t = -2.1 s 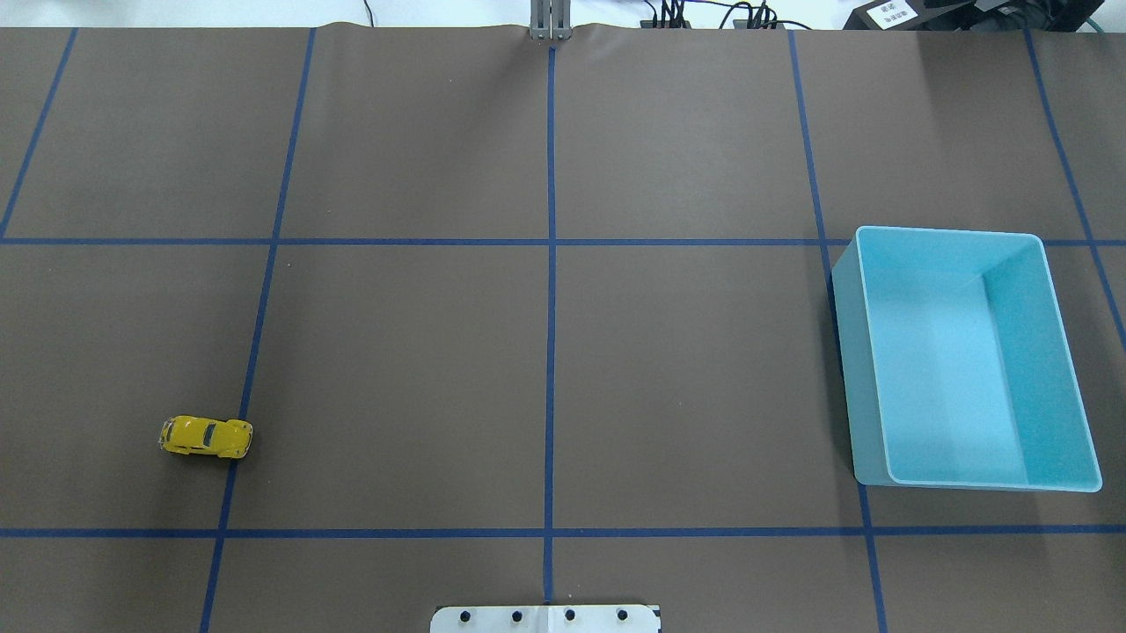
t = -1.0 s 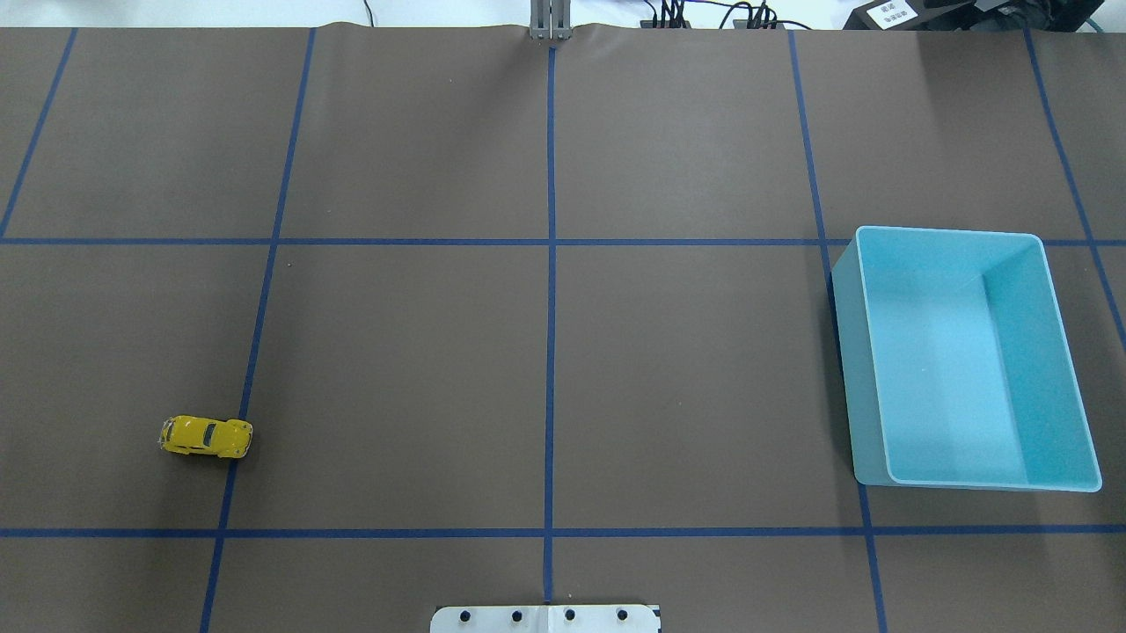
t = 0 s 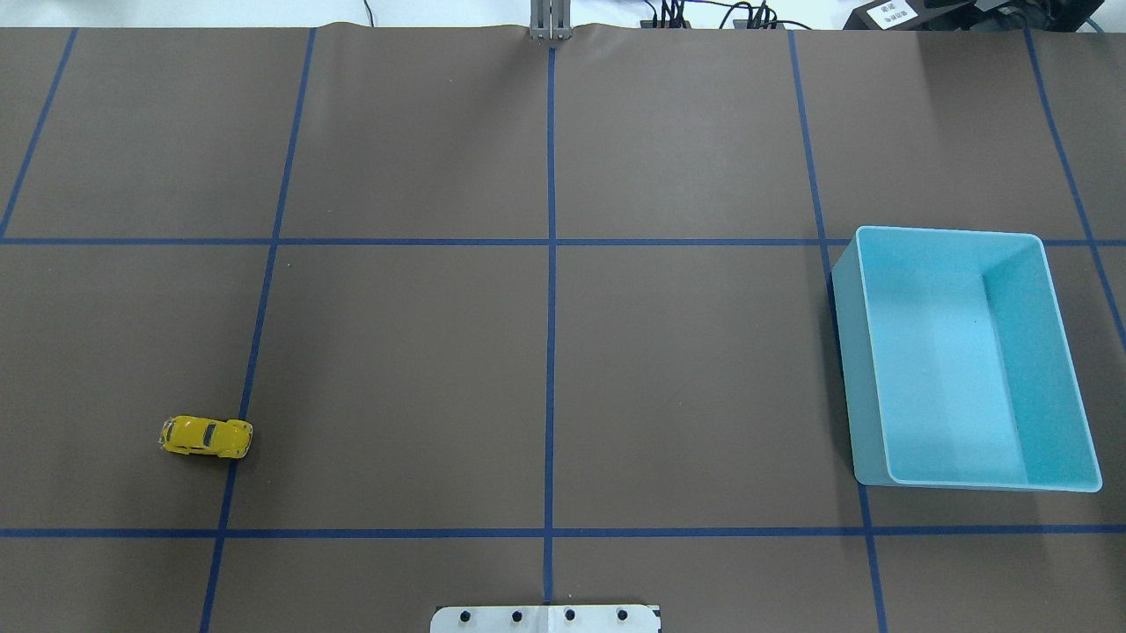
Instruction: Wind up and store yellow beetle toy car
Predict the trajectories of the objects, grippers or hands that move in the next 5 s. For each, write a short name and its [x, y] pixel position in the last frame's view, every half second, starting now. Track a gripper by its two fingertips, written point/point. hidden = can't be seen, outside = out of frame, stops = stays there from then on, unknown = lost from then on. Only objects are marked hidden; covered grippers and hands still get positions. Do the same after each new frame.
robot's left gripper: outside outside [19, 263]/[53, 325] [145, 342]/[158, 418] [171, 415]/[168, 498] [178, 424]/[157, 506] [194, 404]/[172, 482] [215, 387]/[194, 461] [243, 388]/[223, 458] [243, 393]/[222, 462] [236, 398]/[216, 465]

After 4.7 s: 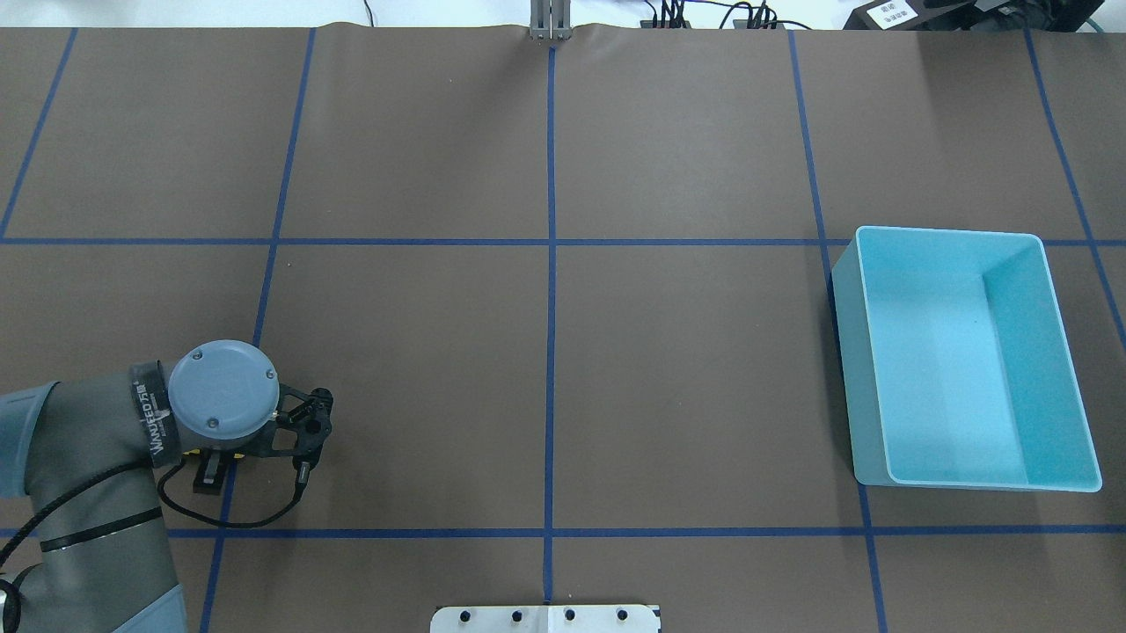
yellow beetle toy car: [206, 436] hidden hidden hidden hidden hidden [186, 378] [214, 344] [241, 320] [253, 311] [262, 307]
robot's left gripper: [235, 396]/[215, 465] [239, 399]/[219, 464] [240, 400]/[220, 464] [237, 408]/[217, 469] [239, 414]/[223, 465] [241, 422]/[230, 459] [220, 370]/[213, 407] [243, 324]/[236, 361] [268, 300]/[262, 336] [281, 289]/[276, 322] [289, 291]/[283, 323]

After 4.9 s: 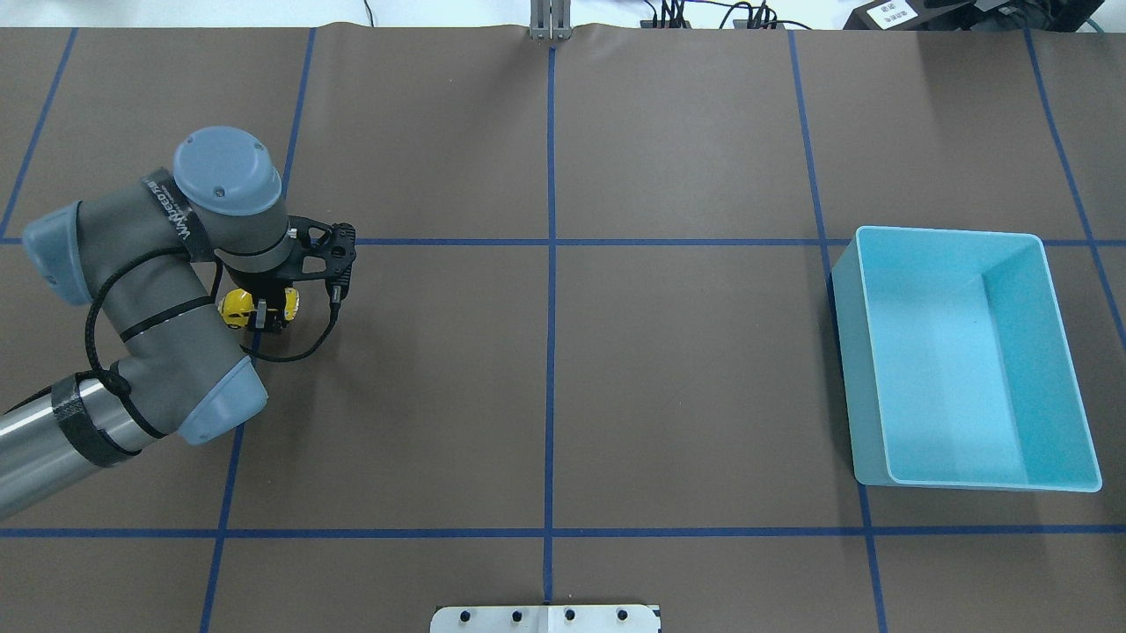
yellow beetle toy car: [260, 306] [265, 310] [272, 313] [279, 315] [279, 315] [269, 320] [260, 325] [250, 329] [239, 330] [225, 333] [210, 334]
robot's left gripper: [287, 290]/[282, 322] [294, 292]/[288, 325] [303, 293]/[296, 325] [305, 296]/[299, 329] [305, 297]/[298, 329] [297, 301]/[290, 333] [289, 307]/[282, 339] [280, 314]/[272, 346] [268, 315]/[259, 348] [256, 318]/[246, 350] [245, 319]/[234, 351]

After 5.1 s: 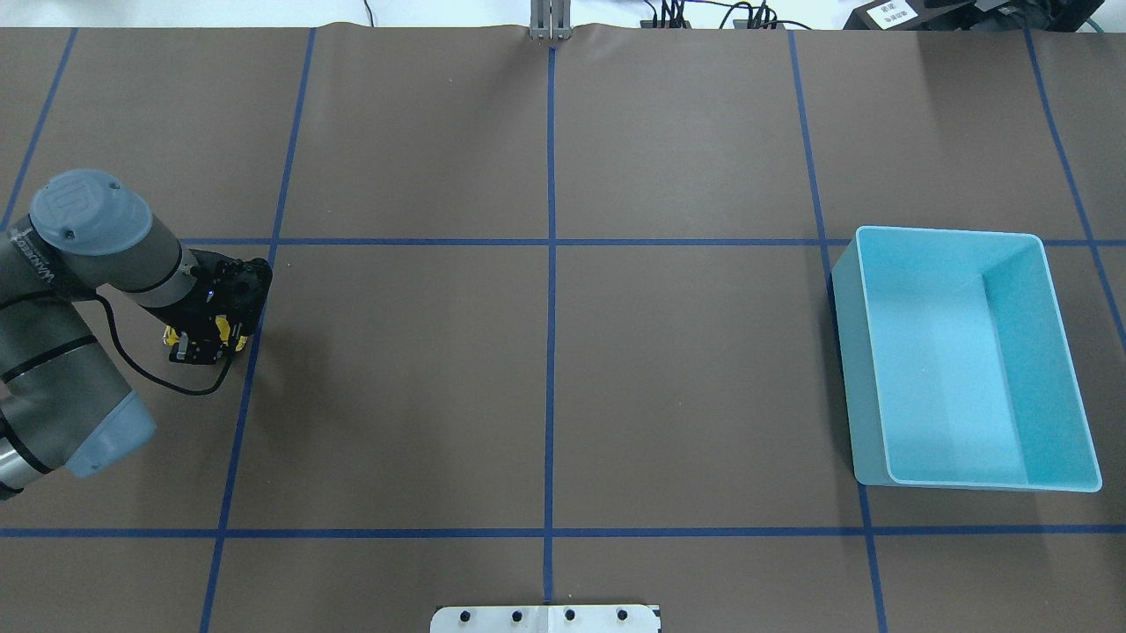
yellow beetle toy car: [206, 334] [201, 334] [192, 333] [178, 333] [213, 338] [322, 349] [432, 359] [647, 384] [774, 400] [797, 403] [797, 403]
robot's left gripper: [240, 318]/[230, 350] [229, 318]/[218, 350] [220, 316]/[208, 348] [209, 318]/[197, 350] [202, 316]/[190, 348] [200, 300]/[179, 354] [199, 297]/[176, 355] [196, 292]/[173, 351] [184, 280]/[163, 339] [107, 227]/[117, 287] outside/[19, 204]

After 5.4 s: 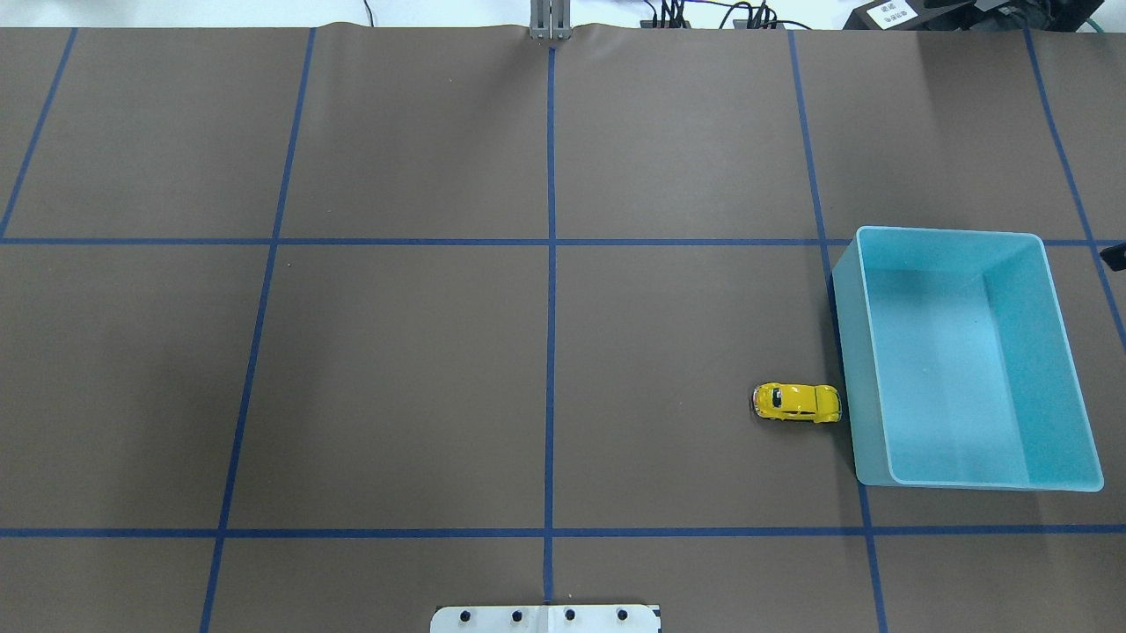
yellow beetle toy car: [797, 403] [797, 403] [797, 403] [797, 403] [797, 403] [797, 403] [792, 402] [788, 401] [846, 385] [925, 365] [957, 357]
robot's right gripper: [1103, 260]/outside [980, 326]/[1002, 252] [872, 398]/[872, 322] [829, 418]/[825, 348] [816, 425]/[811, 358] [812, 431]/[808, 365] [804, 435]/[799, 372] [795, 420]/[793, 388] [772, 361]/[772, 327] [893, 351]/[887, 313] [980, 373]/[968, 337]

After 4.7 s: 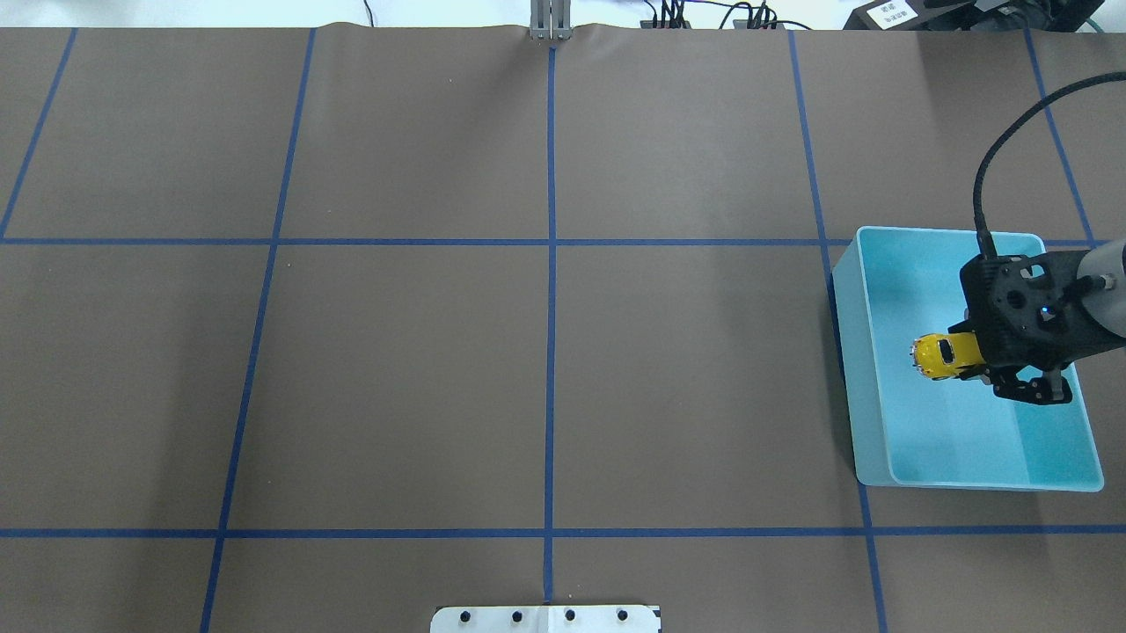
yellow beetle toy car: [961, 355] [953, 359] [946, 362] [938, 366] [930, 367] stops
robot's right gripper: [958, 368]/[948, 330] [981, 375]/[970, 340] [984, 382]/[974, 350] [945, 380]/[937, 349] [943, 393]/[930, 348] [955, 383]/[945, 316] [1048, 270]/[1087, 213] outside outside stops

